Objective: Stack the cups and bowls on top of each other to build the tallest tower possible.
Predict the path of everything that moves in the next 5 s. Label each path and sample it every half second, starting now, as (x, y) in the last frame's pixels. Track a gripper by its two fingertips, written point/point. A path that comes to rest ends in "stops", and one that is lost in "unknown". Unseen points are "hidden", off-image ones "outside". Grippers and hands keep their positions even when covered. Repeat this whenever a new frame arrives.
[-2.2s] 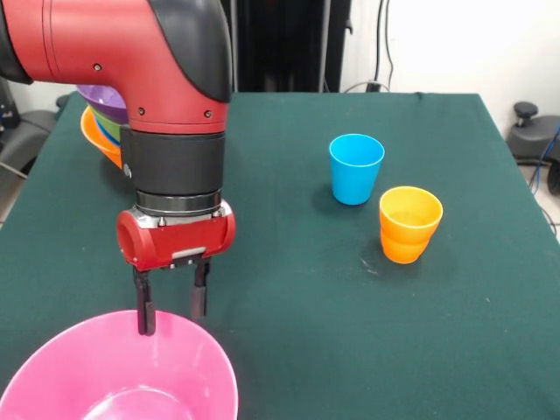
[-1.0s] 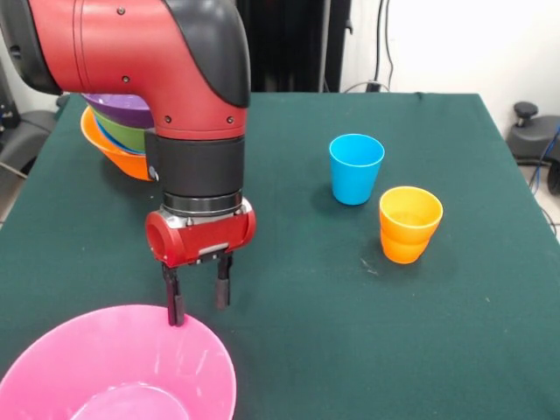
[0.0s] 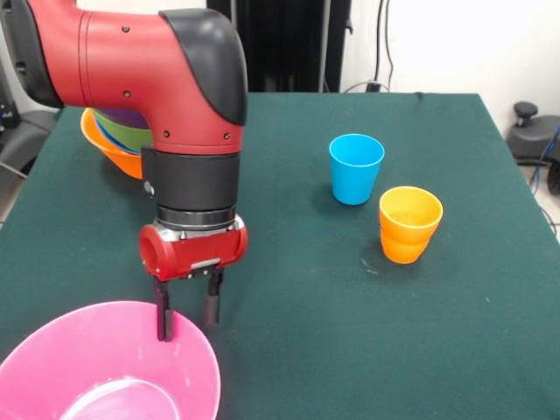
pink bowl: (103, 382) (112, 383) (104, 383) (81, 371) (71, 327) (82, 260) (26, 171) (5, 50) (7, 44) (19, 70) (49, 81)
gripper: (212, 324)/(179, 334) (201, 334)/(168, 344) (194, 352)/(161, 362) (145, 365)/(145, 365) (165, 323)/(165, 323) (181, 256)/(181, 256) (91, 184)/(91, 184) outside (16, 71)/(16, 71) (87, 82)/(87, 82) (138, 87)/(138, 87)

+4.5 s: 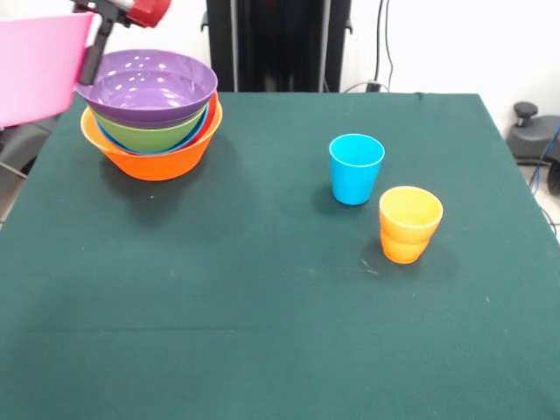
pink bowl: (19, 70) (49, 81) (66, 81) (82, 74) (110, 70) (132, 62) (125, 53) (127, 48) (140, 49) (103, 42) (108, 48)
gripper: (76, 81)/(76, 81) (129, 87)/(129, 87) (155, 84)/(155, 84) (166, 78)/(166, 78) (196, 72)/(196, 72) (216, 67)/(216, 67) (208, 55)/(208, 55) (202, 52)/(202, 52) (217, 52)/(217, 52) (186, 50)/(186, 50) (181, 53)/(181, 53)

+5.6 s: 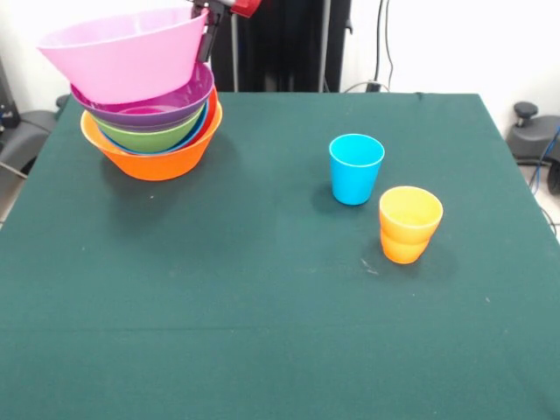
pink bowl: (124, 55) (127, 53) (132, 61) (150, 65) (155, 66) (119, 72) (118, 80) stops
purple bowl: (143, 92) (143, 92) (141, 92) (152, 93) (154, 94) (134, 98) (133, 104) stops
gripper: (200, 60)/(200, 60) (202, 58)/(202, 58) (203, 64)/(203, 64) (214, 76)/(214, 76) (219, 79)/(197, 73) (194, 66)/(165, 55) (188, 57)/(158, 44) (203, 58)/(174, 46) (210, 56)/(181, 44) (220, 53)/(191, 41) (203, 51)/(173, 38)

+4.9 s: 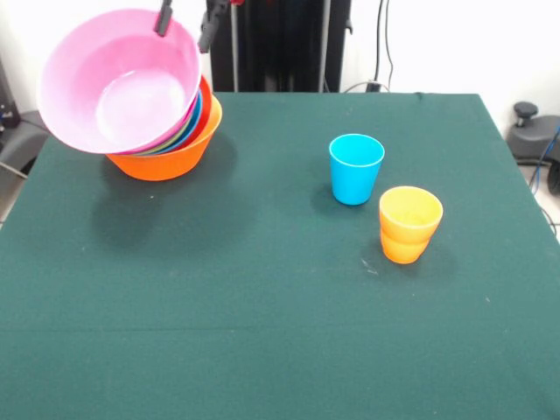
gripper: (204, 51)/(174, 38) (167, 33)/(133, 20) (206, 11)/outside (227, 4)/outside (192, 6)/outside (138, 14)/(119, 10) (147, 28)/(147, 28) (154, 31)/(154, 31) (153, 50)/(153, 50) (195, 89)/(195, 89) (199, 104)/(199, 104)

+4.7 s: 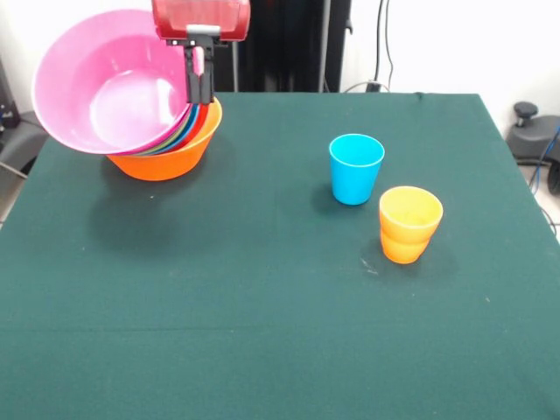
gripper: (205, 101)/(205, 101) (180, 99)/(180, 99) (136, 64)/(136, 64) (142, 68)/(142, 68) (135, 85)/(135, 85) (114, 83)/(114, 83) (128, 70)/(128, 70) (138, 66)/(138, 66) (152, 70)/(152, 70) (165, 72)/(165, 72) (182, 70)/(182, 70)

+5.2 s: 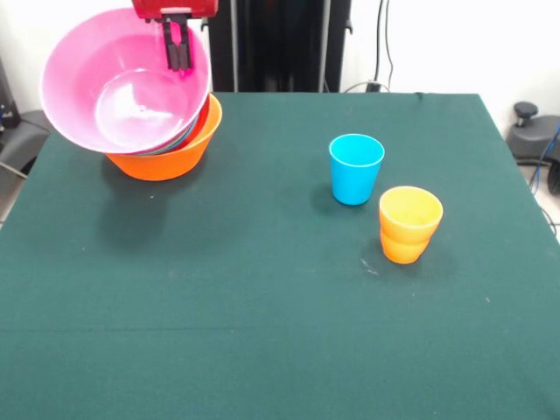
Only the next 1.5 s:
pink bowl: (125, 81) (132, 79) (138, 76) (137, 75)

